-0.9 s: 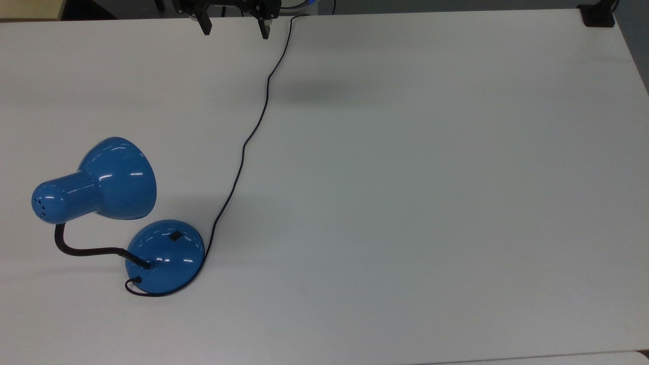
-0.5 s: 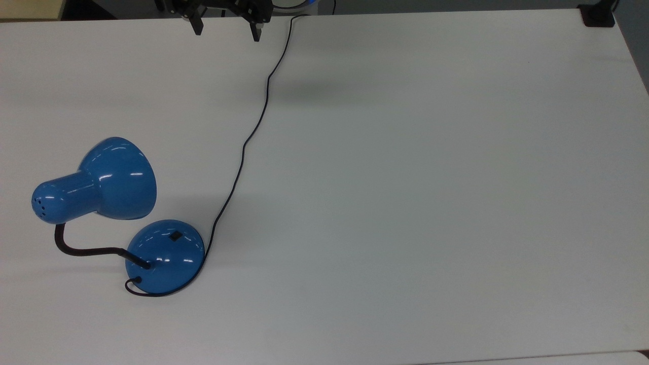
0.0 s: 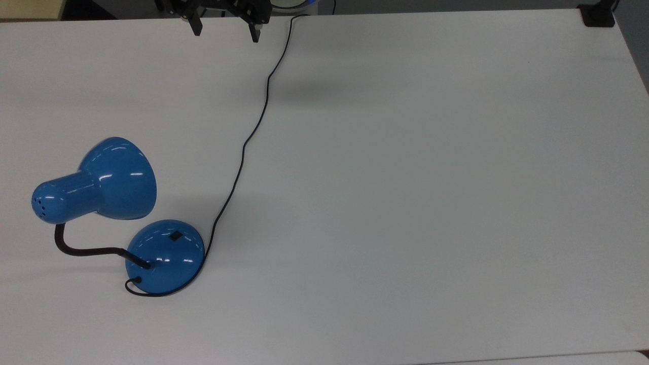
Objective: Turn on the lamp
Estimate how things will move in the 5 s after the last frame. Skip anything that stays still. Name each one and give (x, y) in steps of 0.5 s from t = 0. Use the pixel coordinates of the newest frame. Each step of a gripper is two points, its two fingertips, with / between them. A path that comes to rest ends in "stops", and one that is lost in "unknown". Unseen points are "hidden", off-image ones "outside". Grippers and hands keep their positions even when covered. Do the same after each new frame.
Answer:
blue desk lamp: (119, 215) (119, 215) (119, 215) (119, 215) (119, 215) (119, 215) (119, 215) (117, 217) (117, 218) (114, 226) (113, 228)
gripper: (203, 34)/(255, 39) (218, 41)/(246, 42) (226, 66)/(227, 66) (236, 135)/(236, 135) (239, 186)/(239, 186) (204, 213)/(205, 213) (171, 226)/(172, 226) (175, 240)/(176, 241) (174, 242)/(174, 243) (171, 251)/(171, 252) (168, 251)/(168, 251)

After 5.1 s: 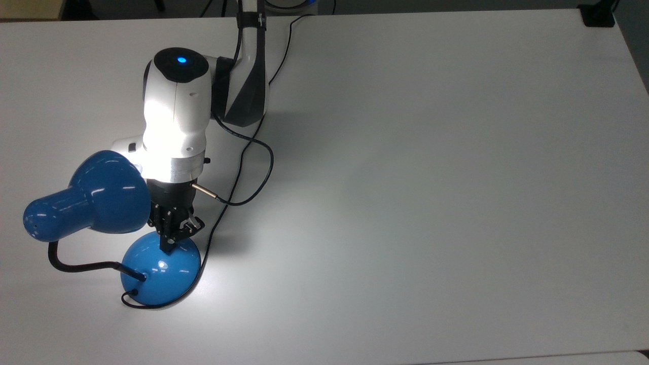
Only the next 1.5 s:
gripper: (167, 249)/(168, 249) (185, 202)/(185, 203) (224, 138)/(225, 138) (244, 67)/(247, 67)

